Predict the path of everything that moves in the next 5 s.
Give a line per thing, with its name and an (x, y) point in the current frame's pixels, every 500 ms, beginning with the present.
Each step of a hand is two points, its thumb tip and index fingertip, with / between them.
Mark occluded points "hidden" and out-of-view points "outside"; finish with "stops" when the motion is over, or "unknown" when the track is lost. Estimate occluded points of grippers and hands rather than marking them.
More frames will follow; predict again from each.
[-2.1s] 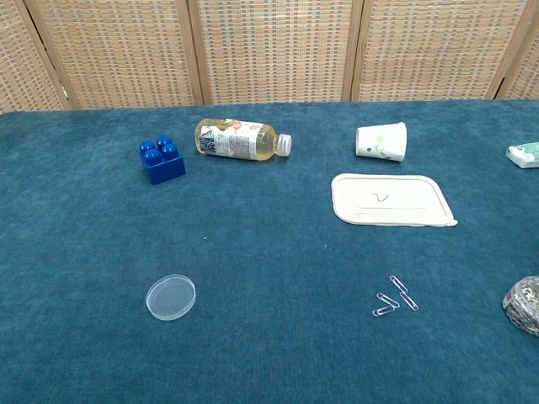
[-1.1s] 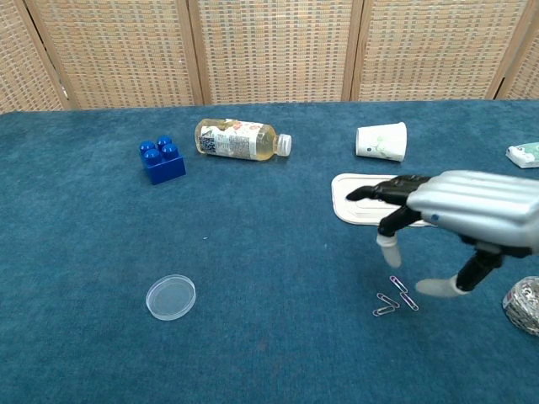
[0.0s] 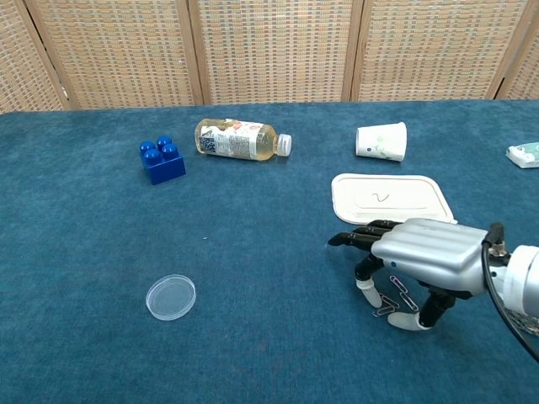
purple paper clip: (383, 311) (382, 306) (388, 293) (448, 259) (521, 275) hidden hidden hidden hidden hidden hidden
robot hand: (390, 318)/(378, 306) (382, 310)/(377, 308) (387, 297)/(383, 297) (449, 262)/(443, 261) (526, 281)/(521, 280) (537, 294)/(537, 291) (537, 294)/(533, 282) (519, 280)/(493, 255) (424, 285)/(404, 262) (393, 300)/(376, 279) (385, 307)/(371, 288)

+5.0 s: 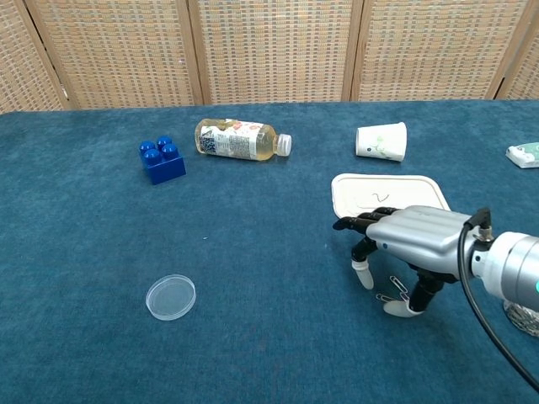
purple paper clip: (387, 300) (387, 300) (389, 295) (389, 294) (388, 292) (389, 291) (395, 285) (409, 275) (460, 271) (526, 276) hidden
robot hand: (385, 307)/(371, 288) (387, 304)/(374, 286) (387, 301)/(376, 285) (385, 301)/(376, 290) (384, 299)/(378, 292) (385, 298)/(379, 292) (392, 292)/(386, 287) (406, 283)/(401, 278) (455, 277)/(453, 273) (528, 284)/(525, 280) (537, 300)/(537, 294)

